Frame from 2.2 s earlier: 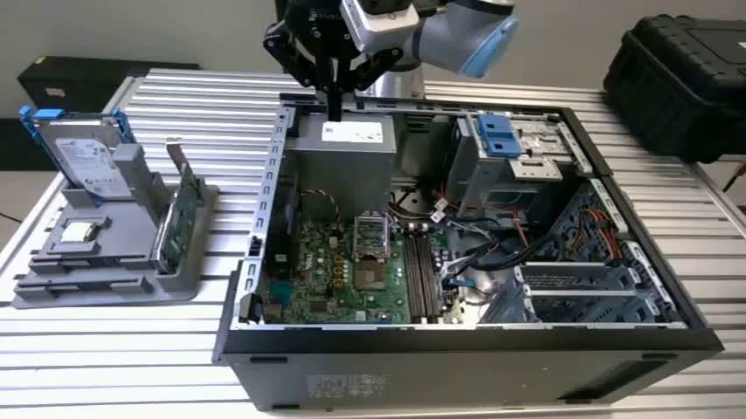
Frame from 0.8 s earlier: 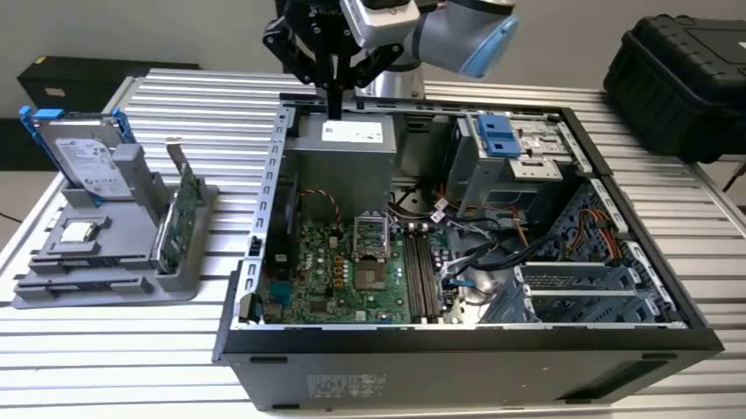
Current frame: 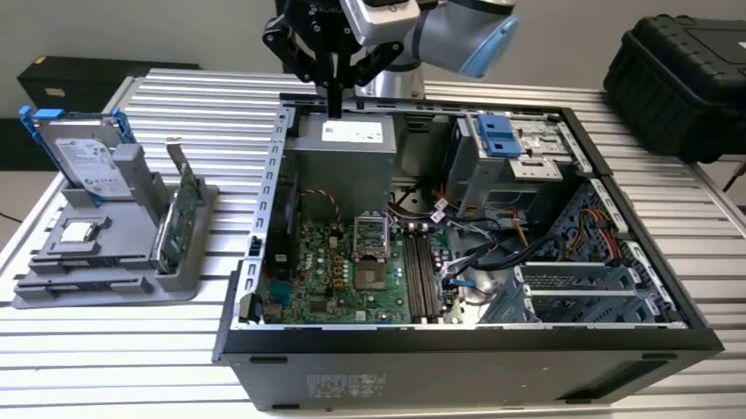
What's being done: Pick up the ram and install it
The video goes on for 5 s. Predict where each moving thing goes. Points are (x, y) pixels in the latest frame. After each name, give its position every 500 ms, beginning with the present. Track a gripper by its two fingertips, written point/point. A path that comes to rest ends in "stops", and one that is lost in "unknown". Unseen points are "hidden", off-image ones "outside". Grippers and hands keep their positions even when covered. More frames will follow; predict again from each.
gripper: (335, 114)/(335, 114) (334, 114)/(334, 114) (327, 113)/(327, 113) (321, 113)/(321, 113) (316, 113)/(316, 113) (314, 113)/(314, 113) (312, 113)/(312, 113) (309, 113)/(309, 113) (306, 113)/(306, 113) (302, 113)/(302, 113) (297, 113)/(297, 113)

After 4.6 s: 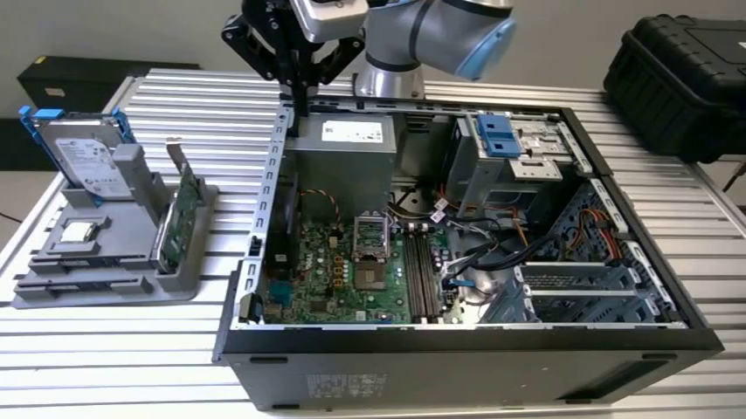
gripper: (301, 113)/(301, 113) (296, 113)/(296, 113) (292, 112)/(292, 112) (287, 112)/(287, 112) (282, 112)/(282, 112) (275, 112)/(275, 112) (266, 112)/(266, 112) (258, 111)/(258, 111) (251, 111)/(251, 111) (244, 111)/(244, 111) (238, 111)/(238, 111)

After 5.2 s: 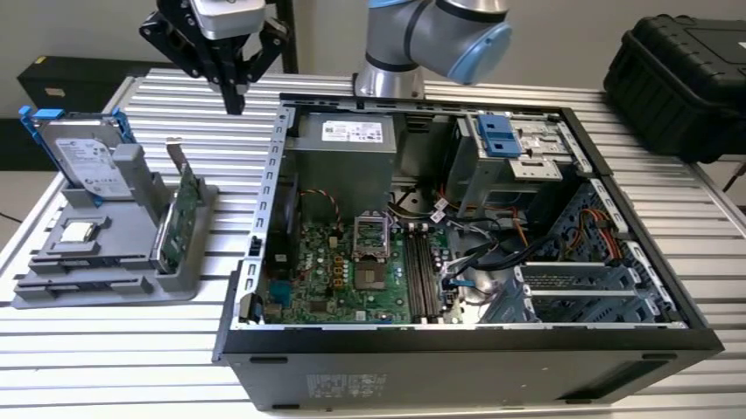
gripper: (235, 111)/(235, 111) (227, 111)/(227, 111) (219, 110)/(219, 110) (211, 110)/(211, 110) (202, 110)/(202, 110) (195, 109)/(195, 109) (189, 109)/(189, 109) (184, 109)/(184, 109) (179, 109)/(179, 109) (175, 109)/(175, 109) (171, 109)/(171, 109)

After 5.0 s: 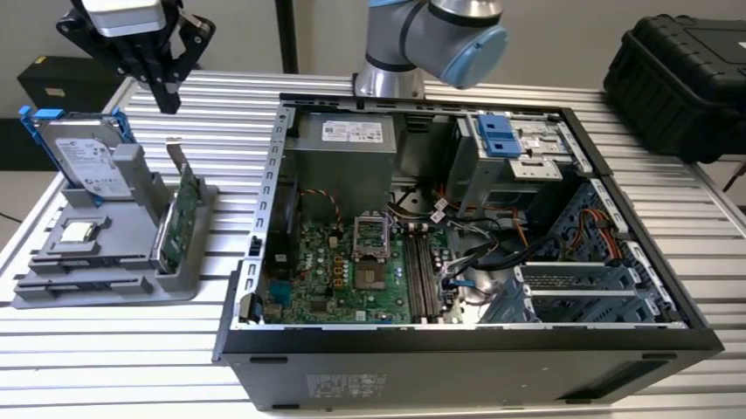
gripper: (171, 109)/(171, 109) (167, 109)/(167, 109) (163, 110)/(163, 110) (159, 110)/(159, 110) (154, 109)/(154, 109) (149, 109)/(149, 109) (142, 109)/(142, 109) (136, 109)/(136, 109) (129, 108)/(129, 108) (122, 108)/(122, 108) (116, 107)/(116, 107)

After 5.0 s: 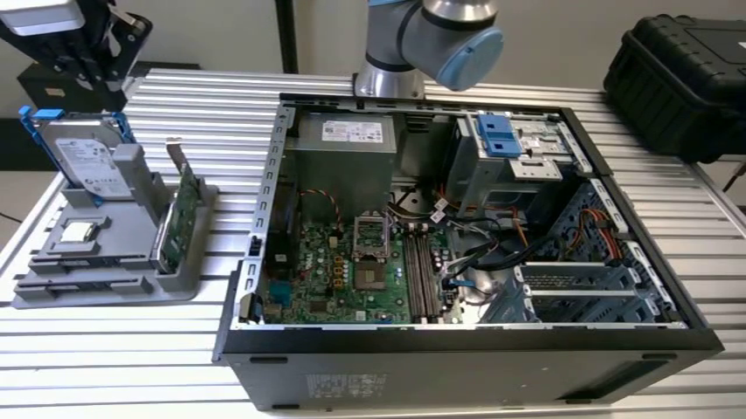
gripper: (116, 107)/(116, 107) (110, 107)/(110, 107) (104, 106)/(104, 106) (99, 106)/(99, 106) (94, 105)/(94, 105) (89, 105)/(89, 105) (79, 104)/(79, 104) (70, 104)/(70, 104) (61, 103)/(61, 103) (53, 103)/(53, 103) (47, 103)/(47, 103)

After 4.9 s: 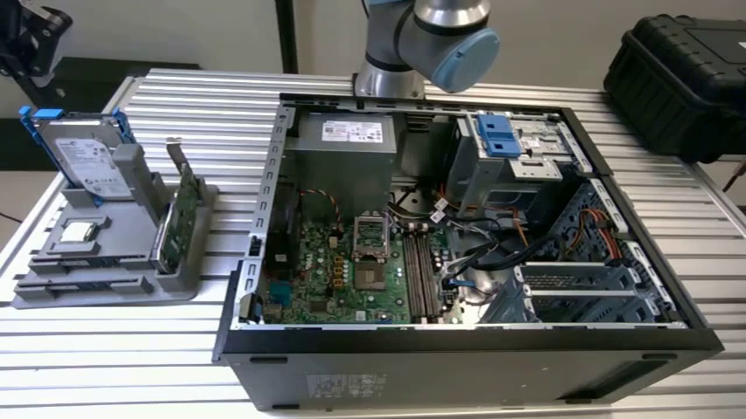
gripper: (48, 103)/(48, 103) (43, 103)/(43, 103) (39, 103)/(39, 103) (39, 102)/(39, 102) (39, 103)/(39, 103) (37, 105)/(37, 105) (35, 108)/(35, 108) (32, 111)/(32, 111) (30, 113)/(30, 113) stops

